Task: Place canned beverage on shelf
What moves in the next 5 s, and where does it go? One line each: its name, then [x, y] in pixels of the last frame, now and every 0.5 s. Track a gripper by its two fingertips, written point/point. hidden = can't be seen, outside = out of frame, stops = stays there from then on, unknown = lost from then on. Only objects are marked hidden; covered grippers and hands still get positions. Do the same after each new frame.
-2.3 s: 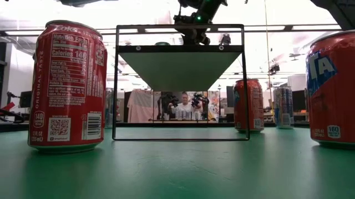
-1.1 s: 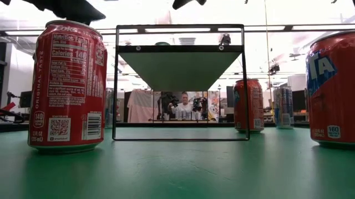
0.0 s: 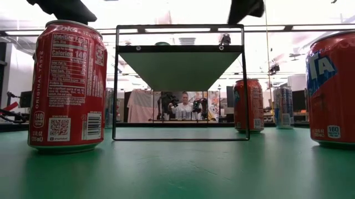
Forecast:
orange Fanta can: [341, 89] [341, 89] [341, 89] [341, 89] [341, 89] [341, 89] [341, 89] [341, 89] [340, 89] [337, 70] [313, 3]
robot's left gripper: [95, 18]/[95, 18] [99, 16]/[99, 16] [100, 14]/[100, 14] [101, 12]/[101, 12] stops
robot's right gripper: [230, 27]/[230, 27] [259, 36]/[259, 36] [257, 36]/[258, 36] [271, 4]/[279, 13] [269, 5]/[279, 17] outside/[312, 13] [312, 11]/[344, 25] [320, 35]/[350, 41] [329, 64]/outside [327, 61]/[351, 61] outside

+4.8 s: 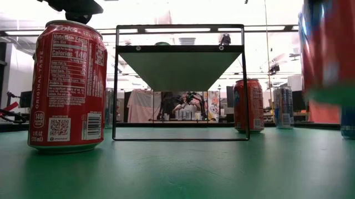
orange Fanta can: [333, 45] hidden [213, 14] [210, 21] [205, 32] [205, 32] [203, 32] [200, 32] stops
robot's left gripper: [102, 10]/[102, 10] [102, 10]/[102, 10] [102, 10]/[102, 10] [106, 0]/[106, 0] outside outside outside outside stops
robot's right gripper: outside/[351, 17] outside outside [208, 4]/[222, 18] [203, 17]/[217, 30] [203, 17]/[217, 30] [199, 17]/[214, 30] [193, 14]/[211, 31] [189, 12]/[207, 30] outside/[176, 6] outside

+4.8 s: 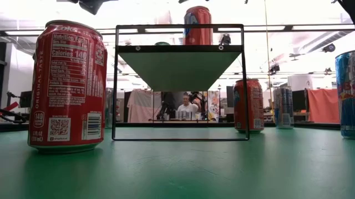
orange Fanta can: [198, 33] [198, 33] [198, 33] [198, 33] [195, 33] [188, 34] [188, 34] [177, 30] [174, 28] [173, 27] [169, 26]
robot's left gripper: outside outside outside outside outside [102, 6]/[102, 6] [94, 6]/[94, 6] [94, 4]/[94, 4] [98, 1]/[98, 1] [99, 2]/[99, 2] outside
robot's right gripper: outside/[180, 3] outside [223, 8]/[223, 26] [221, 30]/[221, 47] [212, 32]/[212, 34] [211, 48]/[211, 48] [198, 41]/[198, 41] [190, 50]/[190, 50] [191, 50]/[191, 50] [187, 44]/[187, 44] [186, 40]/[186, 40]

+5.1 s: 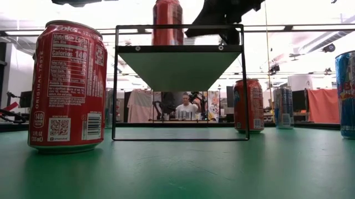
orange Fanta can: [168, 26] [163, 26] [163, 26] [163, 26] [163, 26] [163, 26] [162, 27] [161, 29] [159, 36] [159, 40] [158, 41]
robot's left gripper: outside outside [102, 1]/[102, 1] outside outside outside [103, 0]/[103, 0] [104, 1]/[104, 1] [104, 3]/[104, 3] outside outside
robot's right gripper: [186, 36]/[186, 36] [175, 27]/[175, 27] [191, 30]/[191, 30] [179, 23]/[179, 23] outside outside [167, 9]/[167, 9] [162, 11]/[162, 11] [161, 29]/[161, 29] [164, 37]/[164, 37] [164, 39]/[164, 39]

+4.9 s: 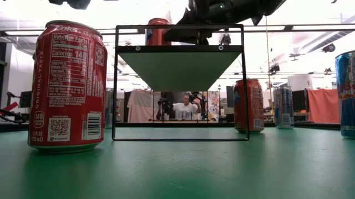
robot's left gripper: outside outside outside [121, 19]/[121, 19] [136, 37]/[136, 37] [145, 42]/[145, 42] [148, 43]/[148, 43] [143, 41]/[143, 41] [144, 41]/[144, 41] [143, 43]/[143, 43] [143, 45]/[143, 45]
robot's right gripper: [164, 38]/[164, 38] [158, 32]/[158, 32] [155, 35]/[155, 35] [153, 26]/[153, 26] [155, 6]/[155, 6] [170, 28]/[170, 28] [169, 32]/[169, 32] [165, 20]/[165, 20] [161, 30]/[161, 30] [159, 31]/[159, 31] [159, 26]/[159, 26]

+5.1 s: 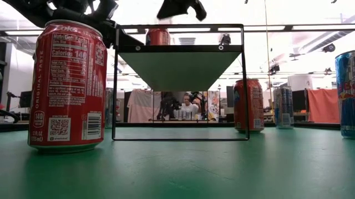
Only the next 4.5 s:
robot's left gripper: [142, 44]/[142, 44] [124, 19]/[124, 19] [116, 11]/[116, 11] [117, 14]/[117, 14] [122, 25]/[122, 25] [142, 49]/[142, 49] [148, 53]/[148, 53] [147, 54]/[147, 54] [141, 43]/[141, 43] [128, 13]/[128, 13]
robot's right gripper: [158, 19]/[159, 19] [149, 21]/[149, 21] [154, 33]/[154, 33] [155, 35]/[155, 35] [175, 42]/[175, 42] [178, 46]/[178, 46] [175, 45]/[175, 45] [174, 44]/[174, 44] [180, 47]/[180, 47] [191, 42]/[191, 42]

